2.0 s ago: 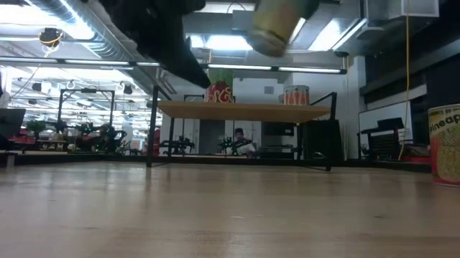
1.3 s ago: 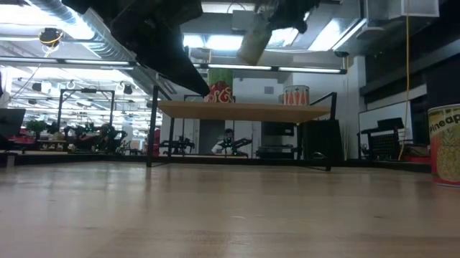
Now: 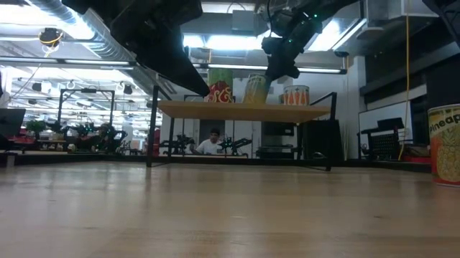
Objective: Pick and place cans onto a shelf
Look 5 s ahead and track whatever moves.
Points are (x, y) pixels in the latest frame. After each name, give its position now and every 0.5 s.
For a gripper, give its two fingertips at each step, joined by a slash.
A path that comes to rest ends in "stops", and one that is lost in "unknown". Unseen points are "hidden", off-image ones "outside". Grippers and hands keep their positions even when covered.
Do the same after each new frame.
red pineapple can: (451, 145) (451, 145) (451, 145) (451, 145) (451, 145) (451, 145) (451, 145) (450, 145) (449, 145) (448, 144) (413, 117)
robot's right gripper: (265, 85)/(265, 86) (263, 84)/(263, 85) (261, 81)/(263, 84) (279, 44)/(280, 48) (330, 15)/(327, 22) (412, 65)/(406, 71) (452, 112)/(444, 117) (449, 119)/(441, 123) (448, 120)/(440, 124) (445, 121)/(443, 122) (439, 120)/(438, 120)

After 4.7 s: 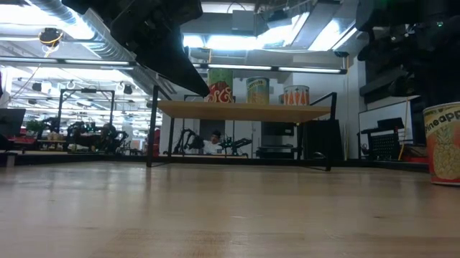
red pineapple can: (448, 144) (390, 100) (332, 55) (284, 28) (273, 68) (267, 83) stops
robot's right gripper: (444, 122)/(443, 122) (419, 103)/(419, 103) (353, 37)/(353, 37) (287, 16)/(287, 16) (276, 60)/(276, 60) (276, 69)/(276, 70) (275, 69)/(275, 69) (273, 67)/(273, 69) (273, 66)/(274, 67) (302, 29)/(301, 32) (362, 28)/(358, 32)

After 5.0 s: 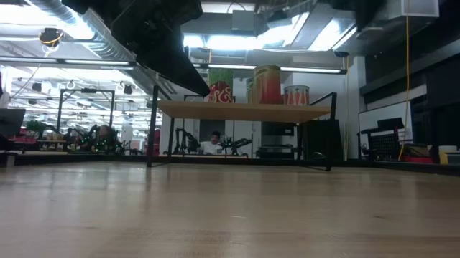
blue and yellow peaches can: hidden hidden hidden hidden hidden hidden (421, 127) (317, 121) (264, 116) (252, 129) (256, 142)
robot's right gripper: (362, 28)/(358, 32) outside/(459, 84) outside outside outside outside (426, 95)/(425, 95) (307, 97)/(307, 97) (275, 100)/(275, 100) (263, 114)/(263, 114) (262, 117)/(262, 118)

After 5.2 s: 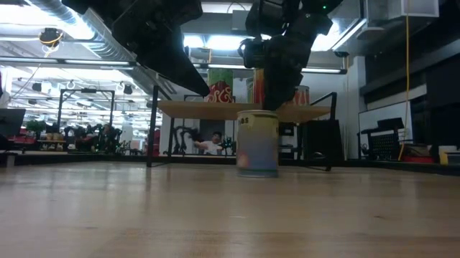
blue and yellow peaches can: (257, 144) (257, 144) (257, 144) (257, 144) (257, 144) (257, 144) (257, 144) (257, 144) (258, 144) (258, 144) (254, 133)
robot's left gripper: (208, 94)/(206, 92) (208, 94)/(206, 92) (208, 94)/(206, 92) (222, 77)/(223, 74) (265, 17)/(268, 9) (255, 64)/(261, 60) (243, 99)/(250, 96) (238, 109)/(245, 107) (240, 120)/(247, 119) (241, 120)/(245, 119) (243, 118)/(243, 118)
robot's right gripper: (262, 117)/(262, 118) (262, 103)/(262, 105) (284, 44)/(283, 47) (361, 0)/(358, 4) (420, 29)/(415, 33) stops

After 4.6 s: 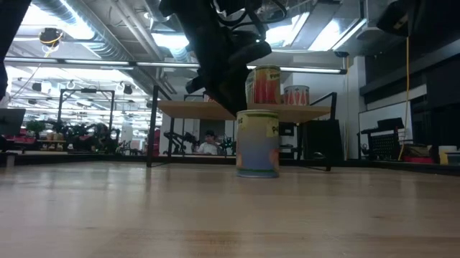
blue and yellow peaches can: (257, 144) (254, 130) (227, 75) (200, 31) (185, 37) (183, 70) (191, 89) stops
robot's left gripper: (242, 120)/(244, 119) (243, 111)/(243, 111) (223, 59)/(223, 59) (190, 15)/(190, 15) (172, 23)/(172, 23) (173, 59)/(173, 59) (181, 80)/(181, 80) (180, 80)/(182, 80) (184, 74)/(189, 72) (188, 35)/(192, 32) (202, 14)/(206, 9)
robot's right gripper: (421, 32)/(416, 36) (421, 32)/(416, 36) (420, 31)/(415, 35) (418, 29)/(413, 33) (418, 29)/(413, 33) (418, 29)/(413, 33) (418, 29)/(413, 33) (418, 29)/(413, 33) (424, 27)/(419, 31) outside outside

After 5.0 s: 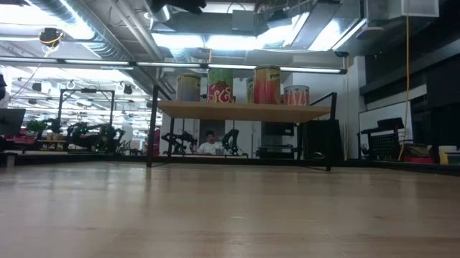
blue tomato can: hidden hidden hidden hidden hidden hidden hidden (331, 87) (269, 124) (255, 141) (254, 143)
robot's right gripper: outside outside outside outside outside outside outside (337, 71)/(337, 71) (265, 95)/(265, 95) (261, 118)/(261, 118) (258, 117)/(257, 119)

